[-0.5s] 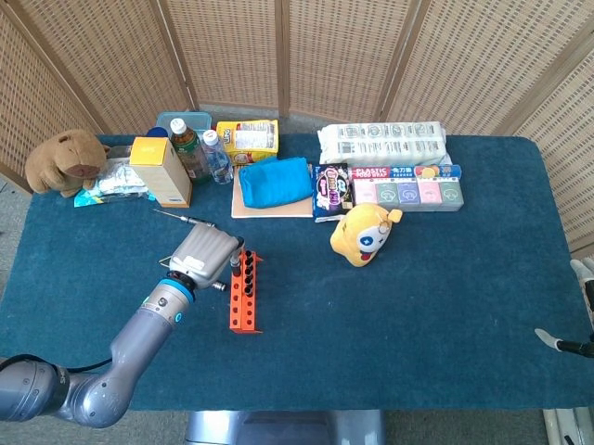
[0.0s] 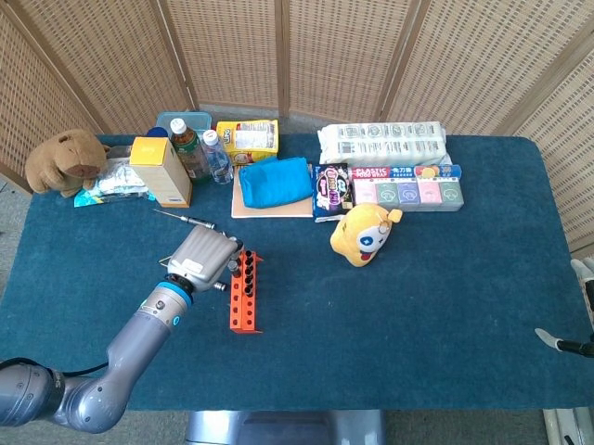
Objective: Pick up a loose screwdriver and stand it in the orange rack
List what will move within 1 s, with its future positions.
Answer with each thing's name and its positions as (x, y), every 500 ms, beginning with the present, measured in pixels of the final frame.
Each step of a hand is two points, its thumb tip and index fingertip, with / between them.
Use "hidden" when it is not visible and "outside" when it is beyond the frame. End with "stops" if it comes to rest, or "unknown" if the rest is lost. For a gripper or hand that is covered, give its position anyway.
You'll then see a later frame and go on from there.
left robot hand: (230, 252)/(239, 246) (218, 250)/(231, 237) (166, 271)/(191, 223)

